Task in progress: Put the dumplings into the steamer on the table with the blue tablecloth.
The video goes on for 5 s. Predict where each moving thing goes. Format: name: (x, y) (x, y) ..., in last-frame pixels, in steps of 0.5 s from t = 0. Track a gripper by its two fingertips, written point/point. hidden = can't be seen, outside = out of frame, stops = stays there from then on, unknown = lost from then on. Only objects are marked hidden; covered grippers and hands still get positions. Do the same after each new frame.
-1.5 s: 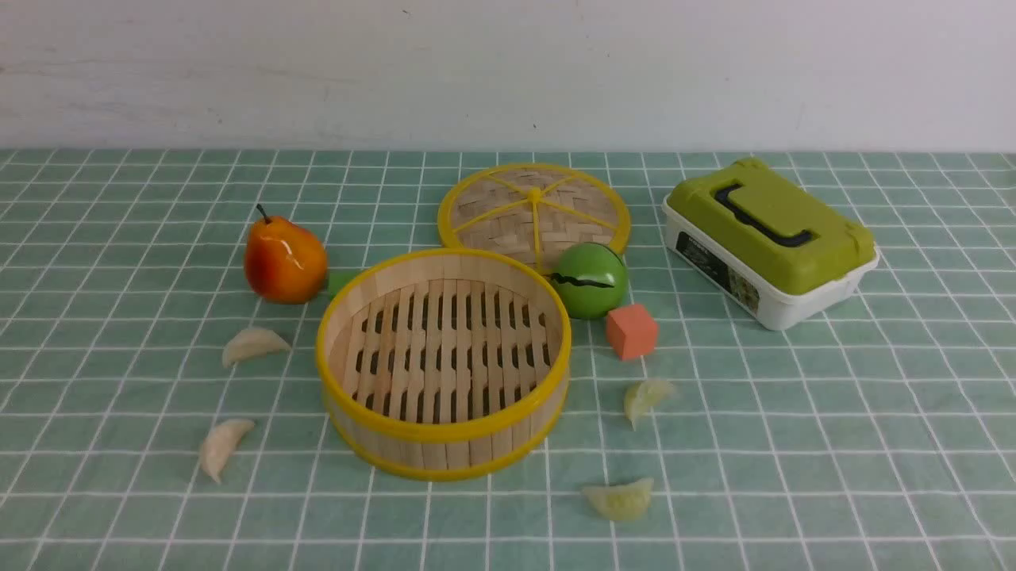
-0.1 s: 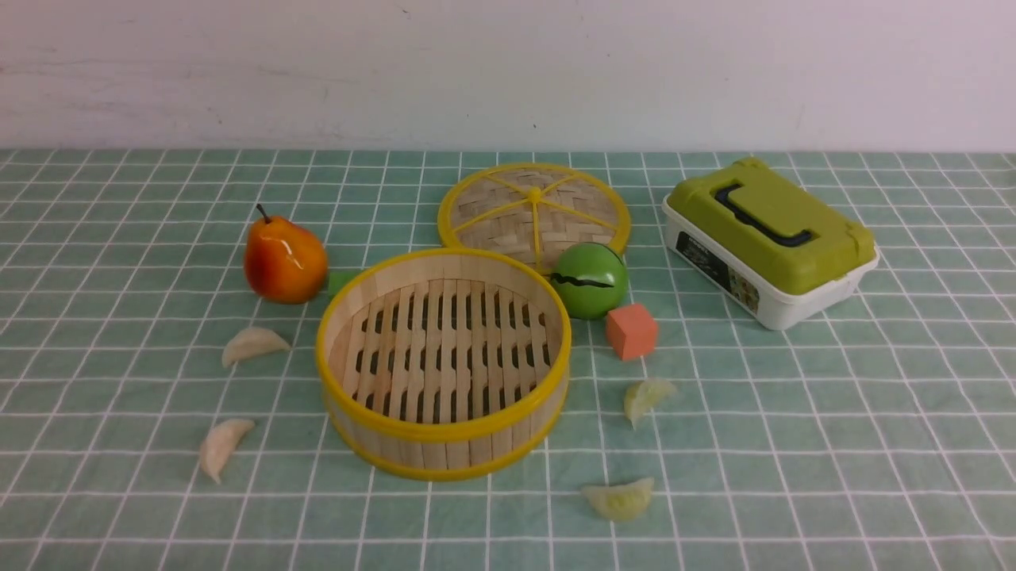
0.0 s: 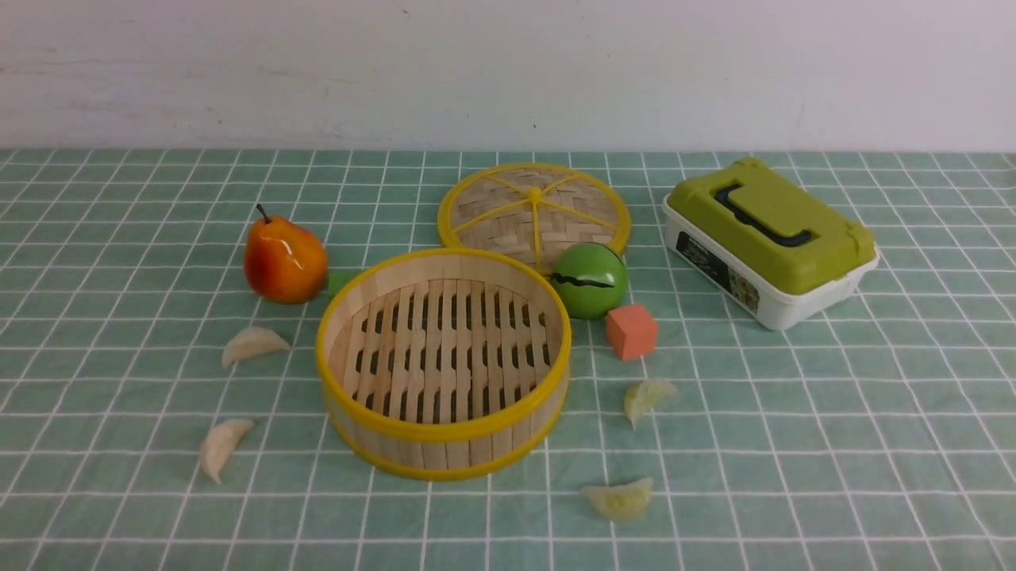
white dumpling: (254, 344) (254, 344) (254, 344) hidden (254, 344) (243, 330) (245, 333) (247, 335) (286, 259) (405, 300) (455, 313)
robot's left gripper: outside outside outside (256, 357)/(258, 356) (229, 328)/(271, 333) (246, 314)/(278, 333) (232, 301)/(276, 314) (245, 321)/(267, 328) (281, 257)/(307, 255) (443, 324)/(467, 323) (409, 267)/(462, 261)
robot's right gripper: outside outside outside (931, 512)/(933, 511) (898, 531)/(900, 530) (895, 505)/(898, 504) stops

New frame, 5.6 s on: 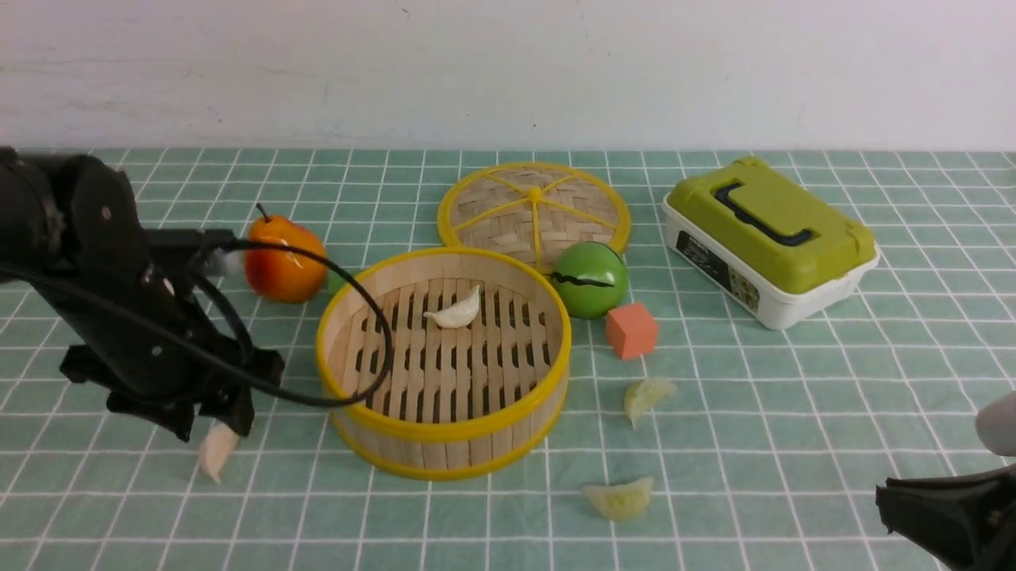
white dumpling: (224, 446) (235, 444) (330, 265) (498, 328) (509, 332) (518, 332) stops
pale green dumpling: (646, 398) (646, 398) (646, 398) (646, 398) (646, 398) (646, 398) (646, 398) hidden (579, 279) (544, 296) (485, 325)
robot's left gripper: (188, 416)/(242, 419) (230, 437)/(254, 440) (327, 264)/(352, 263) (498, 326)/(519, 332) (483, 322)/(525, 335) (404, 58)/(404, 58) (126, 355)/(126, 355) outside outside outside outside
robot's right gripper: (886, 504)/(894, 500) (884, 504)/(892, 500) (885, 504)/(892, 500) (886, 505)/(894, 500) (884, 508)/(894, 503) (804, 452)/(837, 442) (630, 381)/(670, 378) (622, 397)/(654, 394) (638, 369)/(656, 364) (422, 329)/(441, 328) (405, 358)/(447, 360)

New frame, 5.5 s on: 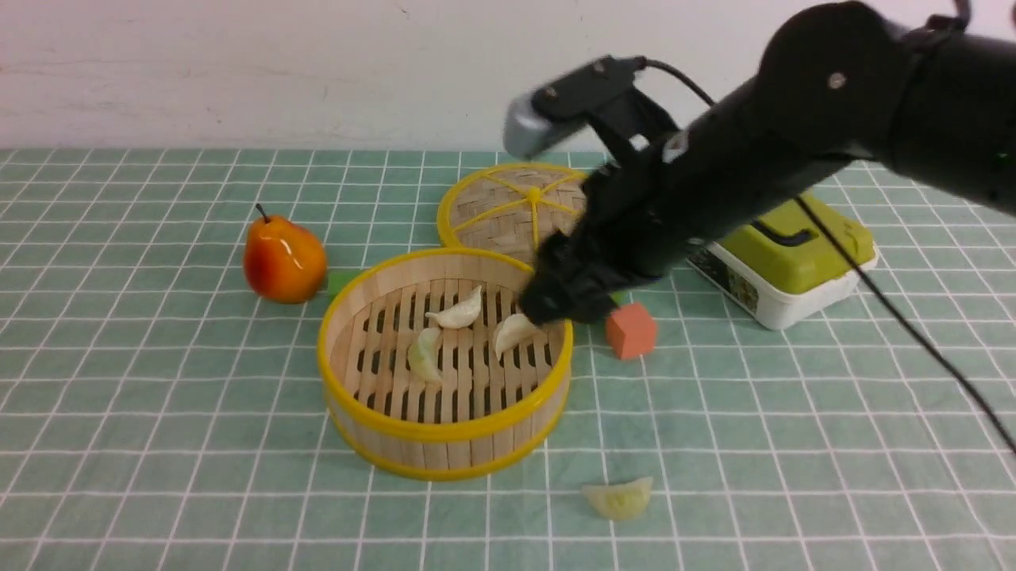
pale green dumpling: (621, 500) (585, 437) (549, 374) (508, 336) (467, 374) stops
robot's right gripper: (516, 305)/(561, 271) (626, 490)/(637, 441) (621, 516)/(627, 494) (462, 313)/(484, 307) (449, 372)/(476, 371) (515, 235)/(542, 227) (892, 304)/(893, 304) outside outside outside outside

